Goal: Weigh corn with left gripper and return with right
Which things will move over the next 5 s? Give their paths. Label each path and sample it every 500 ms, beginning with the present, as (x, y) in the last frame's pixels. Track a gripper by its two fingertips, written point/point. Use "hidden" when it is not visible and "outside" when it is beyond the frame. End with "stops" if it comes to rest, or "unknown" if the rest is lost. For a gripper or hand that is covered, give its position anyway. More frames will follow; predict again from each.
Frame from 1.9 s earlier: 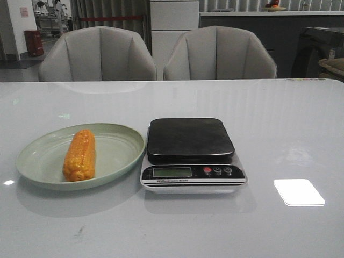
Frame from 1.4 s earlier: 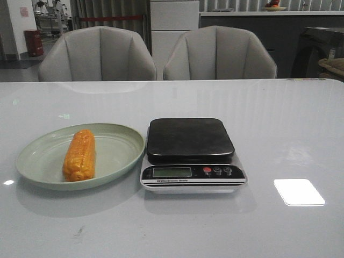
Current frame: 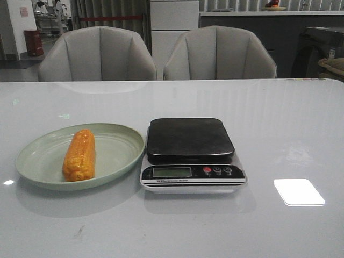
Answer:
orange corn cob: (80, 156) (80, 156) (80, 156) (80, 156) (80, 156) (97, 139) (157, 115) (181, 130) stops
robot's left gripper: outside outside outside (18, 111)/(59, 108) (71, 158)/(110, 156) (89, 168)/(108, 167) (161, 131)/(180, 129) (179, 142)/(211, 138) (164, 112)/(198, 110) (69, 61)/(107, 56) outside

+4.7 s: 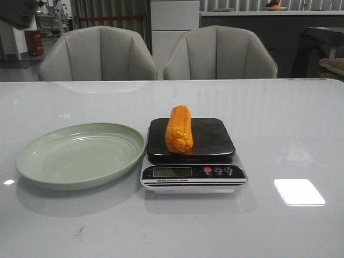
orange corn cob: (180, 130) (180, 130) (180, 130) (180, 130) (180, 130) (180, 130) (180, 130) (180, 130) (180, 130) (174, 125) (139, 123)
robot's left gripper: outside/(13, 33) outside stops
robot's right gripper: outside outside outside outside outside (325, 115)/outside (261, 125)/(307, 142) (143, 76)/(184, 91) (168, 107)/(205, 110) (163, 148)/(199, 151) (103, 130)/(134, 139)

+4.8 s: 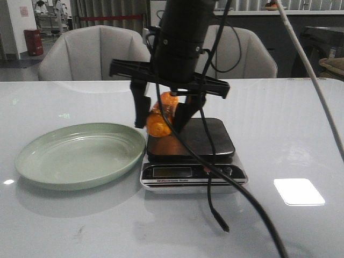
orange corn cob: (162, 114) (91, 141) (73, 157) stops
robot's right gripper: (140, 135)/(170, 141) (66, 159)/(99, 167) (49, 147)/(90, 159) (92, 75)/(136, 82) (219, 63)/(263, 69) outside outside stops

